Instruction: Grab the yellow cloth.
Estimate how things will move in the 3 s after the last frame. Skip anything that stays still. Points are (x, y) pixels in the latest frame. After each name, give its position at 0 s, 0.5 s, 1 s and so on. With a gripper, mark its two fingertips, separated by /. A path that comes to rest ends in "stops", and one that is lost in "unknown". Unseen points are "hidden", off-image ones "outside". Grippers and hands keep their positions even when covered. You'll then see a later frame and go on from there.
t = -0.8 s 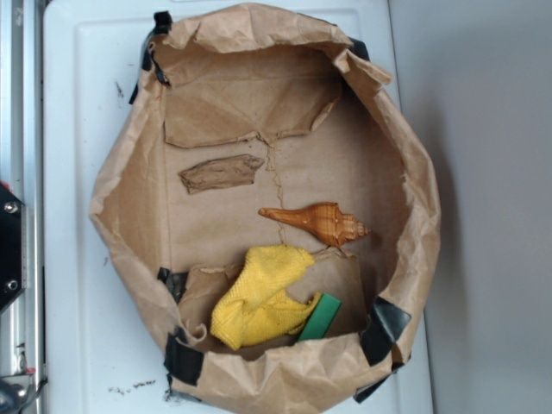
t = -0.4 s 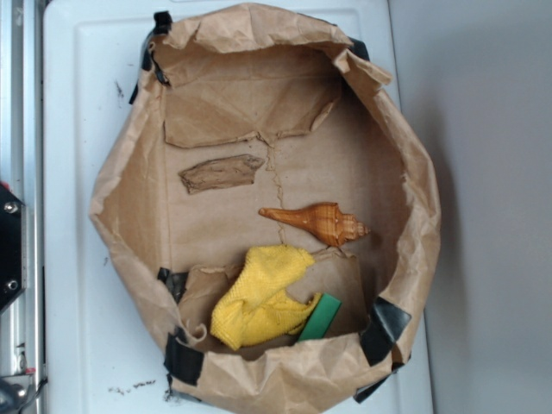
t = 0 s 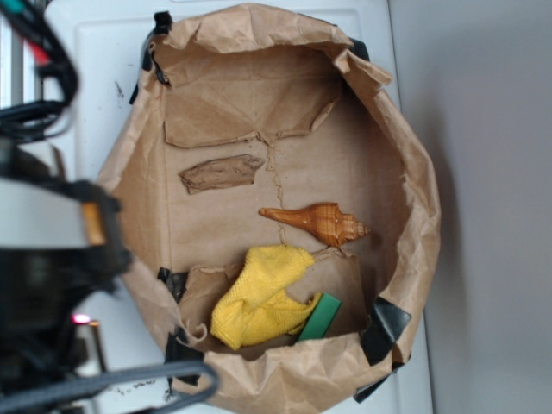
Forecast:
black robot gripper: (60, 224)/(65, 332) (130, 197)/(143, 300) (200, 169)/(221, 267) (256, 147)/(283, 241) (258, 155)/(283, 245) (257, 224)/(278, 299) (256, 266)/(274, 331)

